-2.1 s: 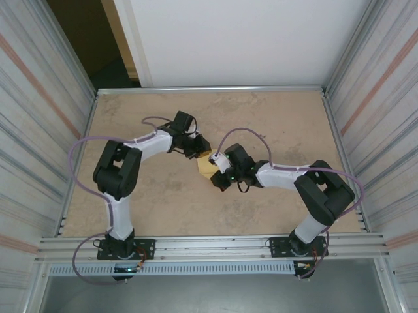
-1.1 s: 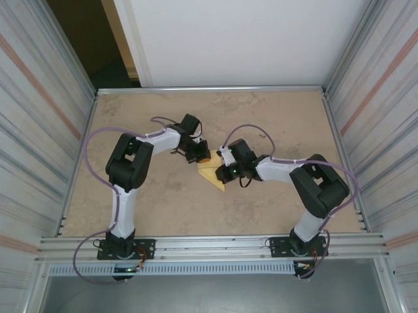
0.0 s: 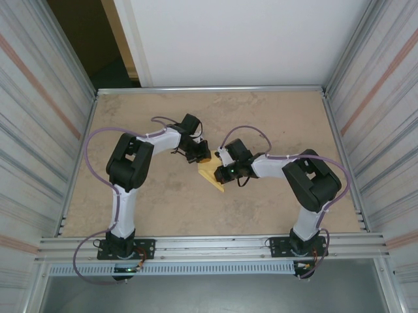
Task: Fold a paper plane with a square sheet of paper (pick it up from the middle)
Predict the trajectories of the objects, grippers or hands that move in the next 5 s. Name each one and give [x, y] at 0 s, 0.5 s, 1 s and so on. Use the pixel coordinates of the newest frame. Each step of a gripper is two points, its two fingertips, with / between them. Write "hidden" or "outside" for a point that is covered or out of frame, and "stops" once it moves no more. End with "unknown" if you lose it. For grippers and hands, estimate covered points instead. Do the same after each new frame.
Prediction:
robot's left gripper: [209, 161]/[210, 160] [209, 161]/[210, 160] [209, 160]/[210, 160] [209, 160]/[210, 160] [202, 160]/[205, 158] [208, 171]/[209, 170] [208, 174]/[208, 173] [207, 175]/[208, 174] [204, 165]/[205, 164] [204, 159]/[205, 159] [204, 160]/[204, 159]

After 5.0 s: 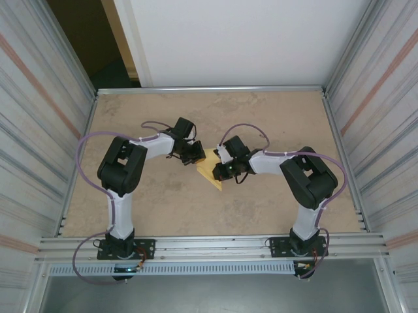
robot's left gripper: [204, 160]/[204, 159] [204, 160]/[205, 159] [204, 160]/[205, 159] [204, 160]/[205, 159] [204, 160]/[205, 159] [209, 163]/[210, 163] [208, 174]/[209, 173] stops
robot's right gripper: [214, 175]/[215, 175] [214, 175]/[215, 175] [214, 175]/[215, 175] [214, 176]/[215, 176] [214, 176]/[214, 176] [214, 175]/[214, 175] [214, 175]/[214, 175] [214, 175]/[214, 175] [215, 168]/[221, 167] [215, 173]/[216, 173] [212, 179]/[213, 179]

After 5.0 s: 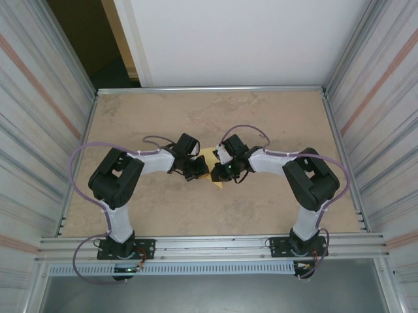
robot's right gripper: [212, 179]/[213, 179] [212, 181]/[213, 181] [213, 181]/[214, 181] [213, 182]/[214, 181] [213, 182]/[214, 182] [213, 181]/[214, 181] [217, 181]/[218, 181] [227, 186]/[228, 186] [214, 178]/[215, 178] stops

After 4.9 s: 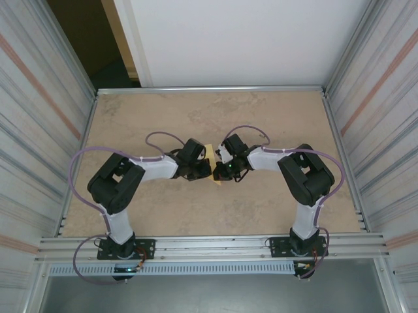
robot's left gripper: [209, 173]/[210, 173] [195, 168]/[195, 168] [180, 164]/[181, 163] [187, 167]/[191, 163] [192, 172]/[196, 168] [195, 168]/[198, 165] [194, 169]/[196, 167] [197, 165]/[200, 163] [200, 165]/[202, 163] [199, 164]/[200, 164] [200, 161]/[200, 160]
robot's right gripper: [214, 179]/[215, 179] [214, 178]/[214, 178] [213, 177]/[214, 177] [211, 167]/[215, 168] [214, 171]/[217, 171] [214, 170]/[217, 170] [214, 169]/[217, 170] [214, 169]/[217, 169] [214, 169]/[217, 169] [215, 160]/[221, 160] [208, 171]/[213, 168]

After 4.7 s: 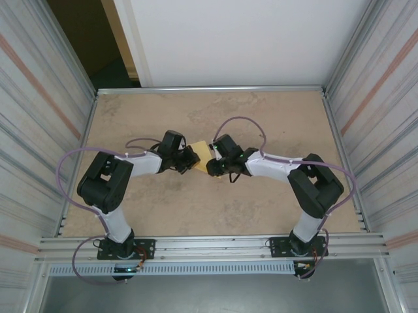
robot's left gripper: [199, 162]/[200, 161] [200, 161]/[200, 161] [199, 162]/[200, 161] [189, 155]/[193, 151] [188, 161]/[194, 156] [197, 165]/[202, 161] [202, 163]/[207, 160] [203, 168]/[209, 164] stops
robot's right gripper: [210, 168]/[217, 166] [208, 171]/[213, 168] [209, 171]/[212, 169] [209, 171]/[210, 170] [210, 172]/[211, 172] [212, 173]/[212, 173] [211, 172]/[212, 172] [211, 173]/[214, 174] [214, 170]/[218, 170] [212, 172]/[216, 172] [211, 172]/[214, 172]

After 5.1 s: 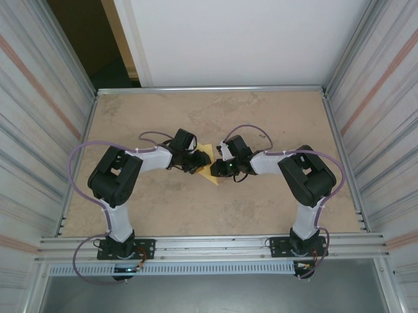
robot's left gripper: [203, 168]/[210, 164] [203, 168]/[210, 164] [201, 164]/[208, 159] [205, 159]/[208, 157] [210, 161]/[211, 160] stops

